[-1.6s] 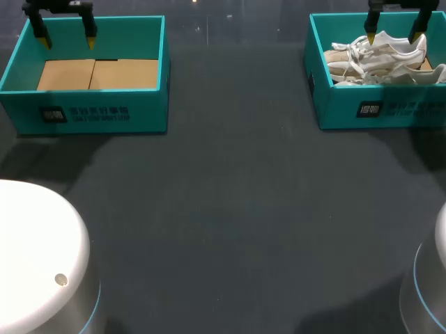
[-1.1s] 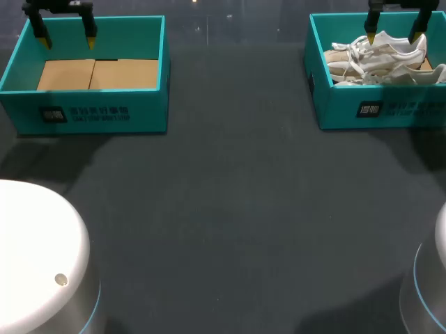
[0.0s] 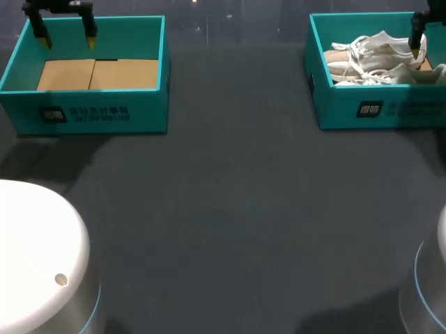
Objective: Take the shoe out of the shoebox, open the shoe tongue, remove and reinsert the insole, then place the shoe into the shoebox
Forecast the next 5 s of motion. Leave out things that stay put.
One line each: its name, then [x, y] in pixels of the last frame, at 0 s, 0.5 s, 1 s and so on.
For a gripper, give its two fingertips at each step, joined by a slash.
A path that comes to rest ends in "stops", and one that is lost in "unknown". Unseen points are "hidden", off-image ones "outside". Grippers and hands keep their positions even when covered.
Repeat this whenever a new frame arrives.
white sneaker: [392, 83] [392, 83] [392, 83] [392, 83] [391, 81] [390, 75] [391, 68] [396, 58] [397, 43] [390, 38] [380, 40]
robot's right gripper: [416, 59]/outside [430, 71]/outside [432, 81]/outside [427, 90]/outside [433, 94]/[443, 94] [433, 90]/[441, 89] [444, 74]/outside outside outside outside outside

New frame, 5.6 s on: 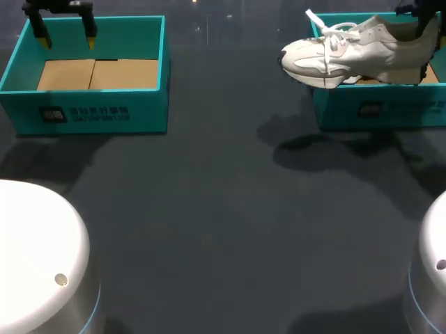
white sneaker: [362, 56] [348, 88] [315, 116] [282, 145] [259, 168] [243, 191] [237, 199] [240, 201] stops
robot's right gripper: [428, 53]/[434, 52] [419, 81]/[426, 80] [394, 105]/[401, 104] [344, 150]/[351, 149] [333, 157]/[340, 155] [307, 183]/[313, 182] [304, 193]/[310, 193] [306, 196]/[311, 196] [306, 200]/[312, 199] [289, 193]/[322, 188] [290, 169]/[326, 154]

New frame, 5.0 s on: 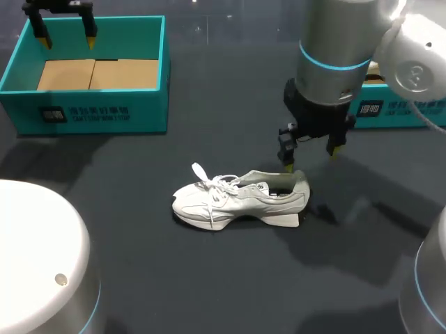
robot's right gripper: [290, 169]/[326, 154] [309, 171]/[338, 151] [340, 180]/[352, 153] [358, 203]/[357, 173] [364, 206]/[356, 173] [360, 212]/[354, 178] [350, 215]/[344, 181] [345, 215]/[341, 183] [325, 211]/[324, 181] [310, 218]/[310, 188] [296, 221]/[298, 191]

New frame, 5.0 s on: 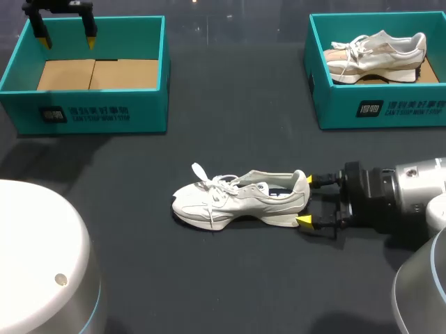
robot's left gripper: [53, 47]/[90, 47] [53, 47]/[90, 47] [53, 47]/[90, 47] [53, 47]/[90, 47] [53, 47]/[90, 47] [53, 47]/[90, 47] [82, 67]/[122, 64] [125, 110]/[167, 105] [173, 141]/[216, 137] [184, 152]/[227, 151] [211, 160]/[253, 162]
robot's right gripper: [296, 221]/[298, 191] [287, 220]/[289, 191] [280, 221]/[282, 191] [277, 219]/[277, 191] stops

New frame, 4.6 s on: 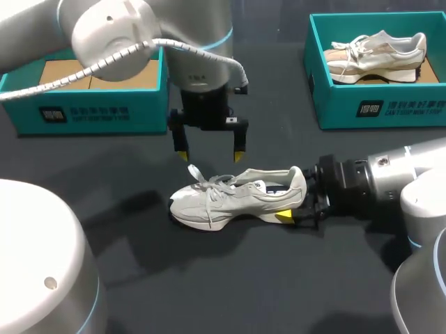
robot's left gripper: [192, 158]/[234, 158] [212, 160]/[254, 161] [228, 171]/[268, 174] [235, 180]/[273, 185] [228, 188]/[263, 195] [224, 186]/[256, 194] [227, 183]/[248, 188] [239, 186]/[241, 187] [222, 179]/[223, 179] [197, 183]/[199, 183] [182, 194]/[195, 192]

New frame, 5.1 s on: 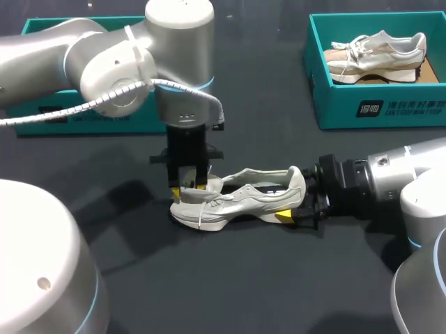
robot's left gripper: [181, 195]/[196, 193] [178, 195]/[196, 195] [188, 178]/[214, 179] [217, 151]/[237, 153] [237, 151]/[237, 151] [245, 151]/[245, 151] [257, 161]/[257, 161] [265, 170]/[265, 170] [277, 182]/[277, 182] [272, 192]/[272, 192] [266, 193]/[266, 193]

